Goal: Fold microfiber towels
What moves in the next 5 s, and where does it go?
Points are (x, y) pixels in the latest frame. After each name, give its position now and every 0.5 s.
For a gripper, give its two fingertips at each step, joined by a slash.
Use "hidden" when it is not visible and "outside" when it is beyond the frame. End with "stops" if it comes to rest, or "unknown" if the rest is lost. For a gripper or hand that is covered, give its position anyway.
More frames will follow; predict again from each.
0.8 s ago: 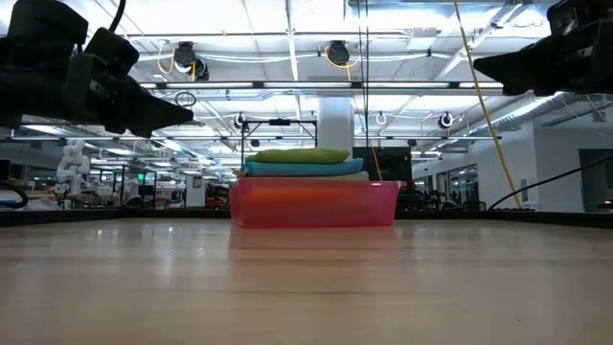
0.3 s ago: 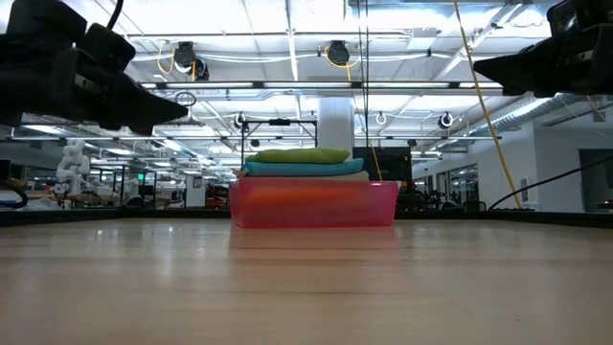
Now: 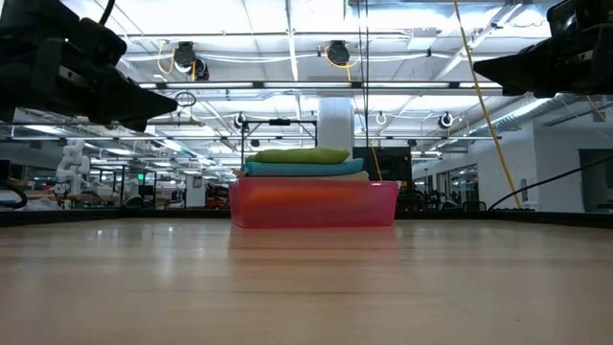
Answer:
robot's left gripper: (178, 105)/(176, 105) (157, 90)/(155, 89) (138, 79)/(137, 78) stops

